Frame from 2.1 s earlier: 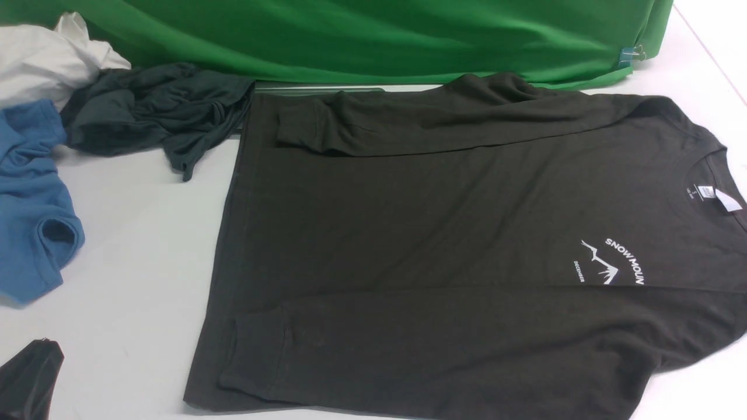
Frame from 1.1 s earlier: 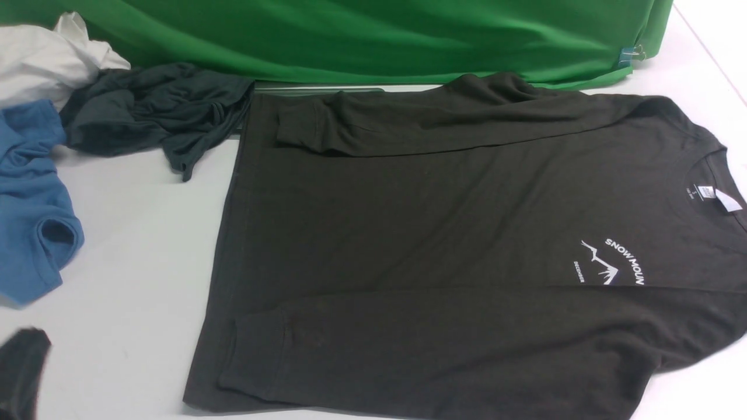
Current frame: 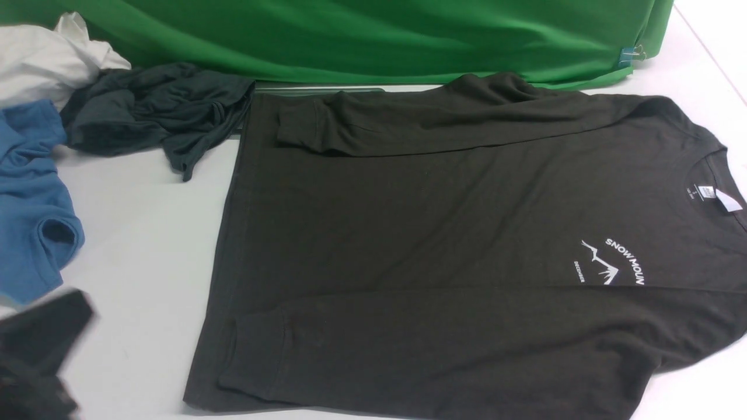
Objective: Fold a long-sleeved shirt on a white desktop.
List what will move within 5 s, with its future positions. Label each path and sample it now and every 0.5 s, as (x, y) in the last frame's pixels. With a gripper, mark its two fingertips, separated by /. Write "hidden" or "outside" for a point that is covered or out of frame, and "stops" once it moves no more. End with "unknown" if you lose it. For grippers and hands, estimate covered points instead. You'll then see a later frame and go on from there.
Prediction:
robot's left gripper: (73, 306)/(75, 306) (176, 331)/(177, 331) (265, 338)/(266, 339) (256, 309)/(258, 310) (272, 350)/(273, 351) (245, 300)/(262, 314) (240, 305)/(255, 321) (249, 316)/(260, 326) (255, 305)/(257, 307) (265, 241)/(267, 243) (255, 245)/(258, 247)
robot's right gripper: outside outside outside outside outside outside outside outside outside outside (681, 315)/(703, 294)

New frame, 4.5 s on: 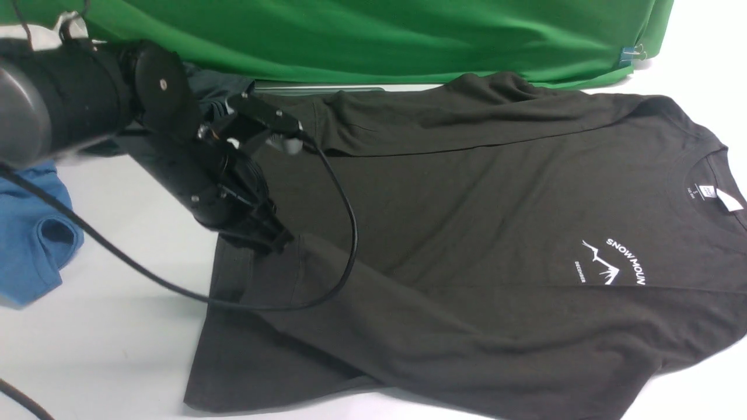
robot's left gripper: (265, 241)/(267, 243) (255, 245)/(258, 247) (252, 251)/(254, 253) (253, 248)/(256, 250) (254, 246)/(256, 248) (260, 230)/(262, 232) (268, 185)/(271, 187) (273, 168)/(276, 169) (268, 172)/(284, 187) (276, 119)/(278, 121) (285, 118)/(291, 146)
robot's right gripper: outside (681, 315)/(703, 294) (588, 304)/(605, 276) (562, 302)/(576, 276) (569, 299)/(570, 297) (577, 273)/(578, 271) (583, 258)/(584, 257) (573, 237)/(575, 236) (566, 243)/(590, 226) (662, 186)/(691, 168) outside

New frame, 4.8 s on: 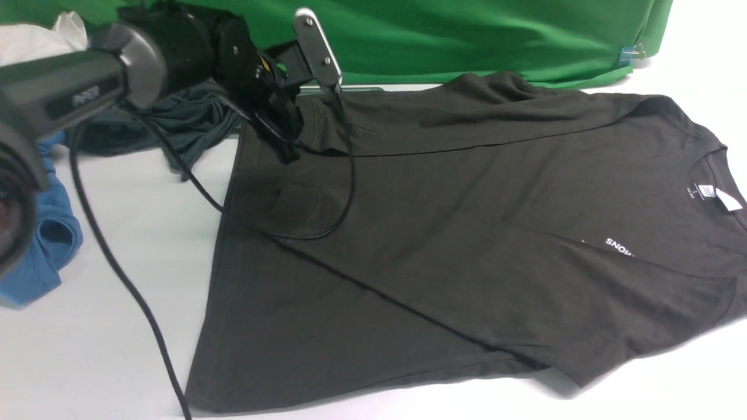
robot's left gripper: (288, 113)/(294, 130) (291, 124)/(293, 152) (296, 131)/(296, 133) (276, 108)/(277, 109) (295, 131)/(294, 155) (298, 115)/(295, 139) (299, 117)/(299, 118) (275, 142)/(275, 144) (279, 110)/(279, 112) (278, 86)/(278, 88) (274, 96)/(274, 98)
robot's right gripper: outside outside outside (746, 173)/outside (704, 184)/(735, 168) (700, 188)/(731, 171) (699, 183)/(730, 167) (600, 168)/(630, 146) (515, 176)/(537, 140) (458, 164)/(475, 131) (470, 157)/(470, 155)

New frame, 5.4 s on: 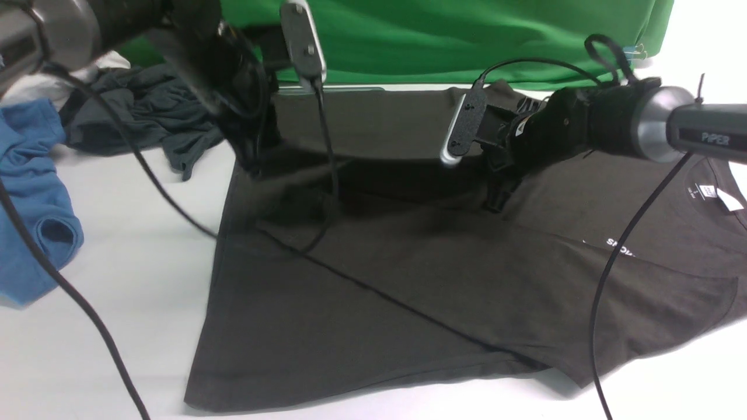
dark grey long-sleeved shirt: (466, 241) (466, 241) (466, 241) (466, 241) (466, 241) (466, 241) (464, 250) (463, 258) stops
robot's left gripper: (270, 138)/(270, 140) (264, 185)/(265, 193) (267, 165)/(279, 199) (249, 357)/(250, 367) (207, 383)/outside (217, 381)/(217, 387) (206, 401)/(207, 406) (212, 410)/(213, 415) (208, 414)/(209, 419) (209, 411)/(210, 416) outside
robot's right gripper: (479, 170)/(480, 168) (485, 193)/(490, 178) (534, 154)/(543, 138) (635, 246)/(638, 244) (676, 253)/(682, 247) (684, 241)/(694, 234) (706, 296)/outside (623, 345)/(641, 303) (660, 391)/(650, 342) (669, 371)/(662, 326) (673, 360)/(673, 356)

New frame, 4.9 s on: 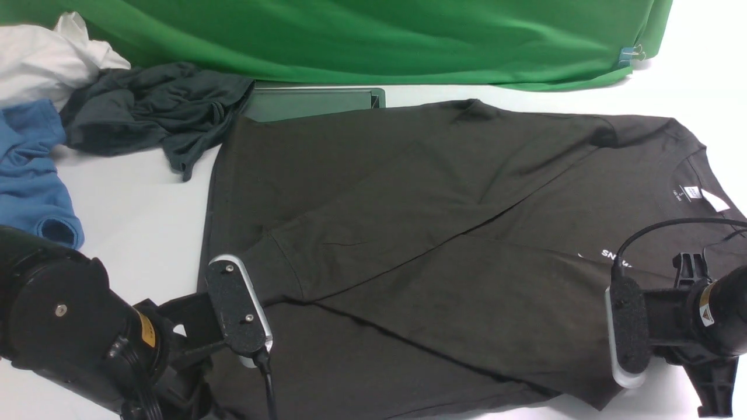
dark grey long-sleeved shirt: (462, 260) (479, 268) (467, 230) (461, 207) (465, 190) (465, 181) (465, 184) (465, 184) (462, 188) (460, 184) (453, 181)
robot's left gripper: (208, 413)/(209, 418) (205, 379)/(208, 383) (197, 251)/(200, 253) (230, 177)/(233, 179) (228, 133)/(231, 135) (236, 126)/(239, 128) (211, 113)/(233, 128) (282, 138)/(283, 139) (305, 223)/(306, 223) (304, 226)/(305, 227) (298, 231)/(299, 232)
robot's right gripper: (667, 353)/(667, 349) (709, 369)/(708, 365) (654, 233)/(655, 230) (625, 153)/(627, 151) (620, 106)/(622, 104) (583, 112)/(588, 107) (599, 99)/(621, 86) (532, 140)/(533, 139) (513, 158)/(514, 158) (504, 140)/(506, 140) (539, 30)/(543, 29)

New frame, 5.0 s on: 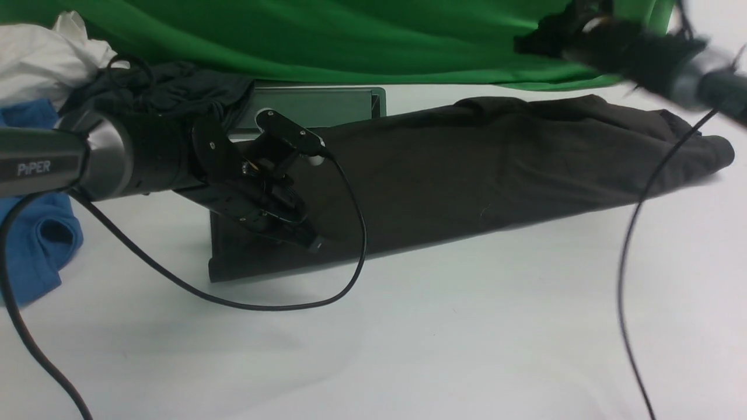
dark grey long-sleeved shirt: (453, 181) (451, 181) (449, 183) (437, 201) (439, 223) stops
robot's left gripper: (298, 231)/(299, 232) (295, 218)/(296, 219) (277, 249)/(278, 250) (215, 267)/(216, 267) (177, 248)/(179, 248) (265, 211)/(266, 212) (270, 234)/(271, 235) (272, 247)/(274, 248) (270, 248)/(271, 248) (290, 217)/(292, 218) (308, 259)/(309, 260)
robot's right gripper: (539, 30)/(543, 29) (599, 110)/(605, 109) (599, 189)/(606, 188) (589, 236)/(597, 235) (596, 266)/(606, 264) (511, 166)/(518, 164) (505, 167)/(506, 167) (470, 187)/(471, 187) (522, 102)/(528, 101) (709, 141)/(731, 139) (653, 211)/(695, 208)

